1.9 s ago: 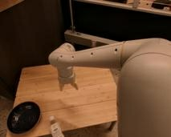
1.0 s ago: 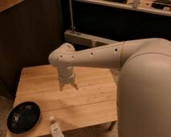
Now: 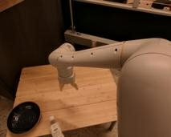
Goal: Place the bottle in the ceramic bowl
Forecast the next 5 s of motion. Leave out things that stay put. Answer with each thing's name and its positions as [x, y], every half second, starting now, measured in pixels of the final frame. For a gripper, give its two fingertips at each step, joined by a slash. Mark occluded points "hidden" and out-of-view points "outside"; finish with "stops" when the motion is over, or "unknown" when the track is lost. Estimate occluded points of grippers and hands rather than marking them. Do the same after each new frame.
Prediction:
robot's right gripper: [61, 89]/[77, 87] [61, 89]/[77, 87] [58, 91]/[75, 89] [58, 94]/[74, 94] [59, 97]/[72, 100] [49, 106]/[65, 104] [51, 110]/[67, 108] [50, 115]/[67, 112] [50, 119]/[67, 115] [47, 124]/[64, 119] [45, 126]/[62, 120]

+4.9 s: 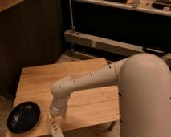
small bottle with white label: [56, 130] [56, 130] [56, 130] [56, 130] [57, 130] [60, 131] [59, 130] [58, 126] [57, 119] [54, 110] [49, 103]
robot's right gripper: [45, 126]/[62, 120] [44, 128]/[61, 122] [44, 129]/[62, 123] [46, 130]/[63, 123] [47, 129]/[63, 123] [52, 131]/[61, 127] [57, 128]/[58, 127] [58, 122]/[60, 121] [59, 109]/[61, 108] [55, 99]/[56, 99] [48, 92]/[49, 92]

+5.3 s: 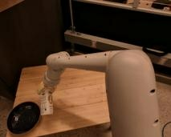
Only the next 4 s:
small bottle with white label: [46, 102] [44, 103] [42, 101] [38, 99] [37, 99] [35, 100] [34, 100] [32, 102] [30, 105]
robot's right gripper: [46, 92]/[47, 92] [44, 92]/[45, 92] [41, 91]/[43, 90] [38, 90]/[40, 90] [36, 89]/[37, 89] [36, 89]/[37, 89] [35, 90]/[36, 89] [32, 92]/[33, 92] [25, 95]/[34, 94]

